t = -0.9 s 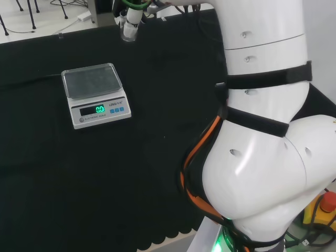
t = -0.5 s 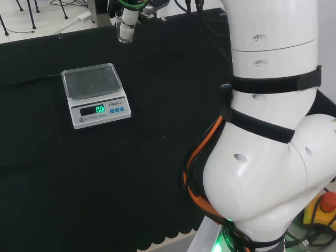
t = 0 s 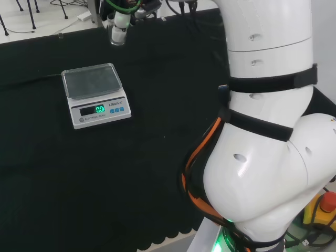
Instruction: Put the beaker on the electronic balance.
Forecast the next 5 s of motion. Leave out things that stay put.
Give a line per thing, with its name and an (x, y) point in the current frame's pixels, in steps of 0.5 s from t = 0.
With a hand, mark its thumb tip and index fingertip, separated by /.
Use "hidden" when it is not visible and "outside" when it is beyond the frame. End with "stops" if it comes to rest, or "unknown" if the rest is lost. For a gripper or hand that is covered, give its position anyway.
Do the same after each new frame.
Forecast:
clear glass beaker: (117, 30) (106, 41) (101, 49) (97, 56) (94, 60) (93, 62) (93, 62) (93, 64) (92, 66) (94, 74) (93, 76)
white robot hand: (117, 39)/(106, 26) (106, 49)/(95, 36) (101, 56)/(91, 44) (96, 63)/(87, 51) (94, 68)/(84, 56) (92, 69)/(83, 58) (92, 70)/(83, 58) (92, 72)/(83, 61) (91, 74)/(83, 63) (93, 83)/(84, 71) (92, 84)/(82, 72)

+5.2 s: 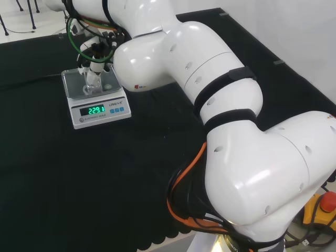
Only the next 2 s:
white robot hand: (91, 83)/(81, 72) (86, 83)/(72, 63) (106, 62)/(95, 42) (126, 40)/(118, 21) (146, 19)/(141, 0)

